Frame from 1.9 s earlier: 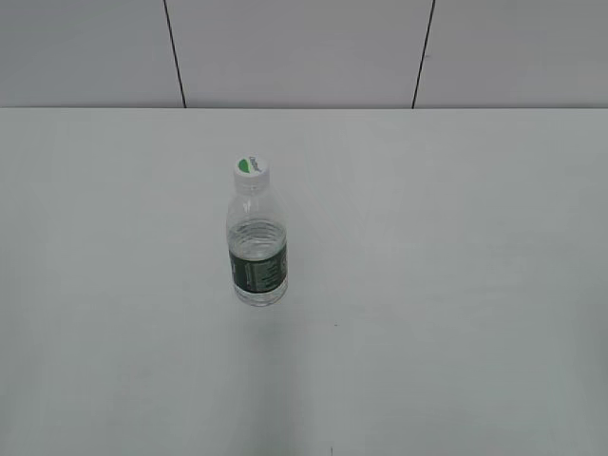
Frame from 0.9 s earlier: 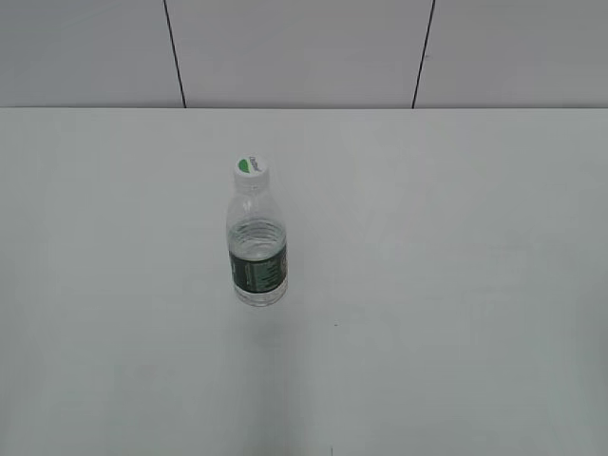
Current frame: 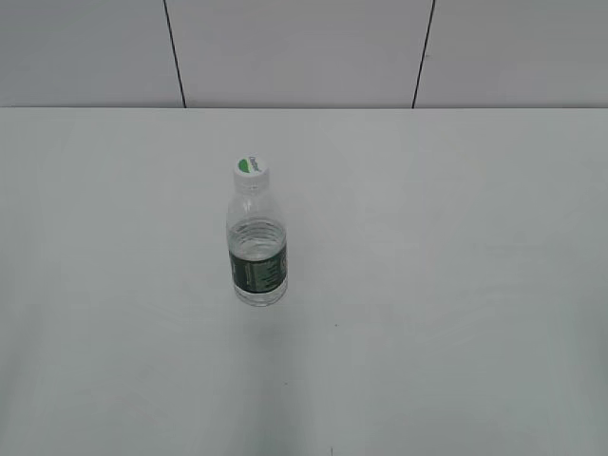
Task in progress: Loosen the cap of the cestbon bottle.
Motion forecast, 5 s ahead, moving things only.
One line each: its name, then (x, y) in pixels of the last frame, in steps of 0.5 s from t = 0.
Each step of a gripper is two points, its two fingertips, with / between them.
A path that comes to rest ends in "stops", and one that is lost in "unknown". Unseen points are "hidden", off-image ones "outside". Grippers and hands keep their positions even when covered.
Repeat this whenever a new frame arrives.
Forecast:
robot's left gripper: outside outside outside outside outside (40, 144)/(89, 156) (81, 148)/(120, 161) (168, 209)/(191, 233) (206, 238)/(218, 269) (232, 232)/(244, 265) (255, 236)/(267, 269)

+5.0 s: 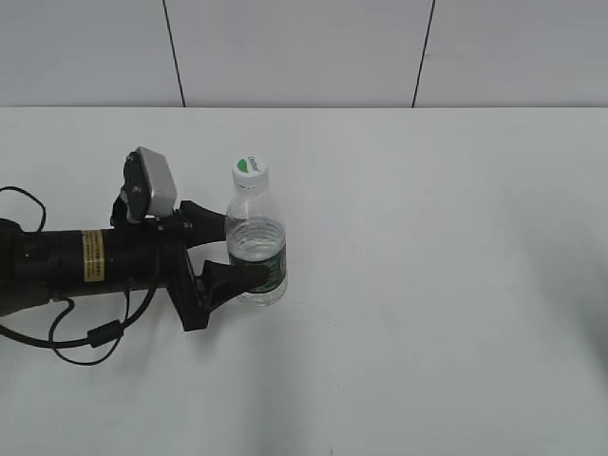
clear water bottle with green label: (257, 241) (257, 239) (257, 239) (257, 240) (258, 242) (261, 248) (263, 253) stops
white bottle cap with green logo: (251, 171) (251, 169) (251, 169) (251, 170) (253, 173) (256, 180) (258, 185) (259, 185) (259, 186) (259, 187) (254, 179)
robot's left gripper: (256, 235)/(269, 268) (265, 229)/(281, 257) (266, 238)/(278, 262) (266, 239)/(278, 262) (270, 245)/(281, 270) (273, 254)/(282, 281) stops
robot's right gripper: outside outside outside outside outside (451, 129)/(493, 127) (280, 143)/(320, 134) (228, 176)/(268, 163) (238, 192)/(275, 177) (247, 193)/(267, 175) (263, 193)/(251, 167)

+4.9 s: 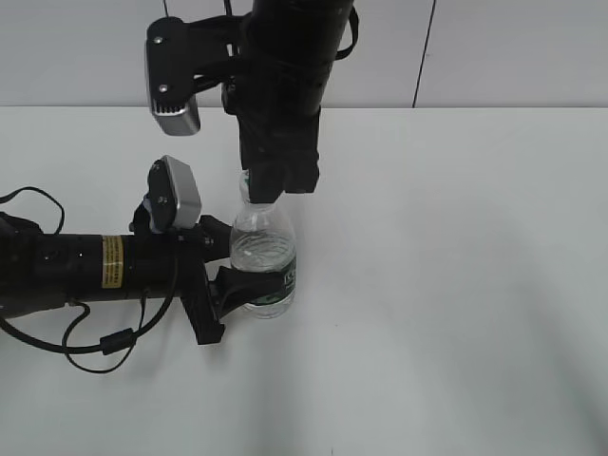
white bottle cap with green logo: (257, 186) (240, 141) (267, 118) (341, 143) (448, 200) (488, 257) (462, 268) (453, 276) stops
robot's left gripper: (273, 255)/(282, 281) (273, 255)/(282, 281) (273, 255)/(282, 281) (273, 255)/(282, 281) (273, 255)/(282, 281) (273, 255)/(282, 281) (273, 255)/(282, 281) (273, 255)/(282, 281) (268, 260)/(279, 294) (236, 257)/(245, 293) (161, 177)/(179, 209)
robot's right gripper: (262, 195)/(253, 169) (247, 153)/(235, 125) (259, 129)/(284, 113) (336, 97)/(364, 88) (494, 172)/(523, 167) (474, 257)/(501, 253) (447, 264)/(472, 262) (434, 272)/(481, 267) (434, 273)/(482, 268) (435, 271)/(484, 265) (438, 200)/(489, 196)

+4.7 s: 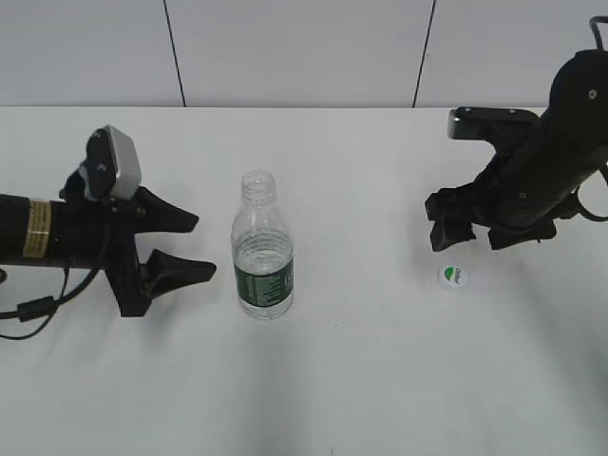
robot's left gripper: (206, 231)/(215, 266) (99, 136)/(131, 159) outside outside outside outside stops
robot's right gripper: (437, 248)/(487, 243) (444, 168)/(497, 163) (500, 137)/(560, 123) (584, 204)/outside outside outside outside outside (326, 126)/outside outside outside

